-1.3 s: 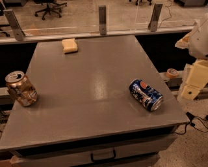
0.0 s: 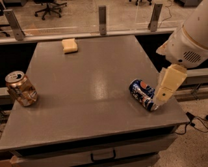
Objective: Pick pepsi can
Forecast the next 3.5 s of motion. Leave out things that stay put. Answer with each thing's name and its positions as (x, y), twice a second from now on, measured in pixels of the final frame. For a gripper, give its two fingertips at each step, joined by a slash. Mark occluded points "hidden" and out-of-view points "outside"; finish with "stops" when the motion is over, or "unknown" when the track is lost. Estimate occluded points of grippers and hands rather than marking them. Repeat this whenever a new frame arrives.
blue pepsi can: (146, 95) (146, 95) (146, 95) (146, 95) (146, 95) (142, 86) (139, 78) (136, 72)
robot gripper: (157, 104)/(158, 91) (150, 98)/(153, 87) (144, 92)/(148, 83) (138, 95)/(147, 85) (133, 98)/(145, 87) (131, 89)/(141, 79) (128, 81)/(137, 71) (126, 75)/(135, 65)

